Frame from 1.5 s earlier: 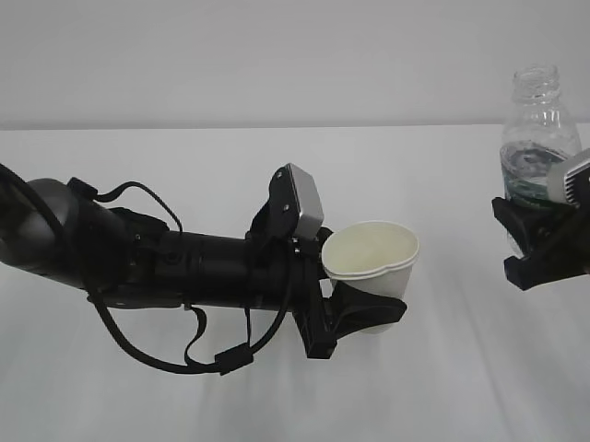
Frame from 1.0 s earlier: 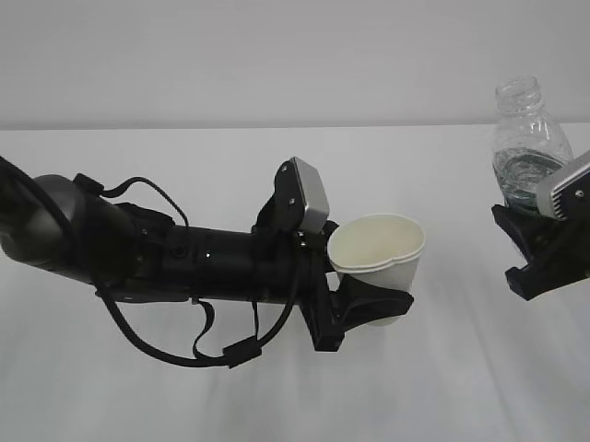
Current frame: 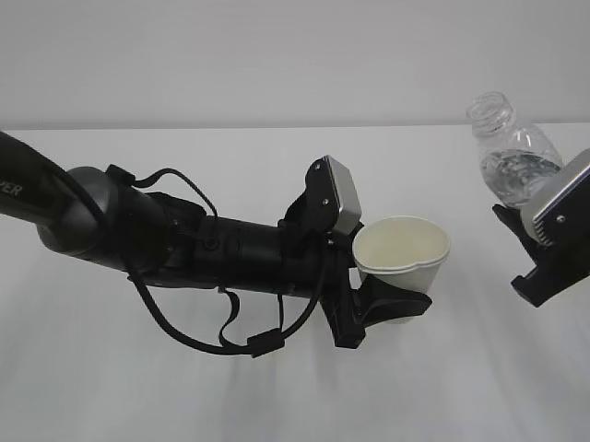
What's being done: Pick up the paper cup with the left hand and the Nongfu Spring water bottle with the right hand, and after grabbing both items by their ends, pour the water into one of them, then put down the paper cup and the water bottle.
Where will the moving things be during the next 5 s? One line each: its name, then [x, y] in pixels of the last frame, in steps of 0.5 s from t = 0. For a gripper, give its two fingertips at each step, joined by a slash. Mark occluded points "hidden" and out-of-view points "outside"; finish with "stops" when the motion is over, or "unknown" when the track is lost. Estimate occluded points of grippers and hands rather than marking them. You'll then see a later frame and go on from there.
clear water bottle with green label: [529, 182] [527, 185] [524, 188] [522, 191] [522, 193] [521, 195] [521, 197] [520, 198] stops
robot's right gripper: [503, 211]/[535, 181] [505, 212]/[534, 179] [506, 213]/[533, 178] [510, 213]/[534, 177] [515, 213]/[537, 176] [516, 213]/[536, 175] [517, 213]/[536, 175] [518, 213]/[534, 174] [518, 205]/[532, 166] stops

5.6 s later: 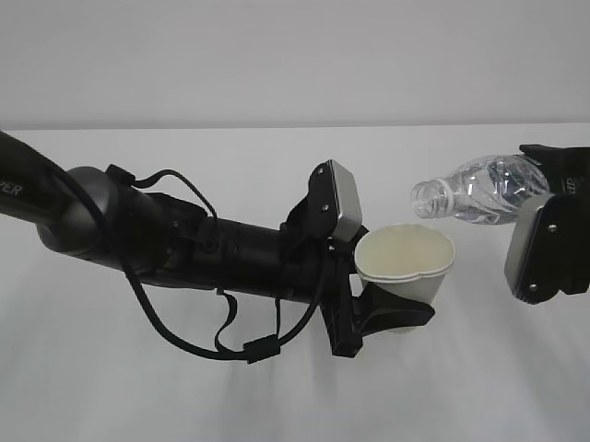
white paper cup: [405, 276] [405, 276] [405, 278] [405, 280] [409, 284] [415, 289] [415, 289] [413, 288] [412, 286] stops
clear water bottle with green label: [514, 187] [512, 188] [510, 191] [509, 194] stops
robot's left gripper: [413, 271]/[427, 309] [413, 272]/[427, 310] [414, 275]/[426, 313] [414, 275]/[426, 313] [423, 283]/[435, 322] [425, 284]/[437, 324] [425, 284]/[437, 324] [424, 283]/[437, 323] [420, 282]/[434, 321] [420, 278]/[434, 317] [420, 279]/[434, 317]
robot's right gripper: [519, 192]/[530, 153] [515, 191]/[524, 152] [512, 191]/[521, 152] [512, 194]/[520, 155] [512, 197]/[519, 157] stops

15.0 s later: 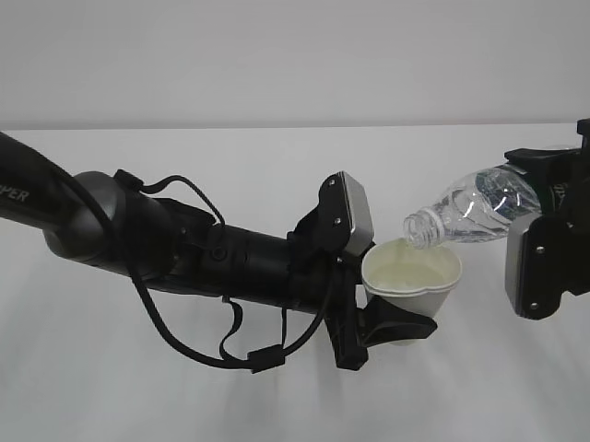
white paper cup: [410, 288] [410, 288] [410, 288] [410, 288] [410, 289] [410, 288] [409, 285] [409, 281] [408, 279] stops
clear water bottle with green label: [506, 198] [506, 200] [506, 201] [506, 200] [508, 195] [510, 187] [515, 166] [539, 134] [555, 119] [560, 135] [549, 162]
robot's left gripper: [417, 285]/[430, 322] [417, 285]/[430, 322] [417, 285]/[430, 322] [417, 285]/[430, 322] [417, 285]/[430, 323] [416, 285]/[429, 323] [416, 282]/[429, 319] [415, 277]/[430, 313] [415, 276]/[430, 312] [412, 273]/[427, 309] [412, 273]/[427, 309]
robot's right gripper: [513, 195]/[515, 157] [513, 197]/[515, 159] [513, 197]/[515, 159] [513, 197]/[515, 159] [512, 196]/[516, 158] [510, 195]/[521, 156] [508, 183]/[528, 143] [520, 159]/[554, 125] [529, 140]/[572, 119] [517, 163]/[557, 151] [503, 192]/[541, 186]

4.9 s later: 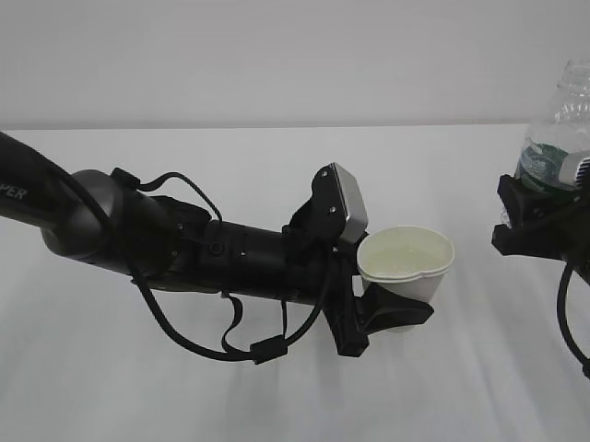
clear water bottle with green label: [550, 159] [542, 178] [521, 186] [501, 194] [490, 185] [483, 190] [481, 191] [480, 192] [477, 199] stops
robot's right gripper: [505, 187]/[543, 181] [495, 206]/[531, 200] [474, 214]/[507, 210] [463, 219]/[495, 215] [453, 208]/[483, 206] [447, 215]/[477, 212] [445, 215]/[475, 213] [443, 215]/[475, 212] [436, 216]/[478, 212] [438, 228]/[481, 224] [447, 242]/[493, 237]

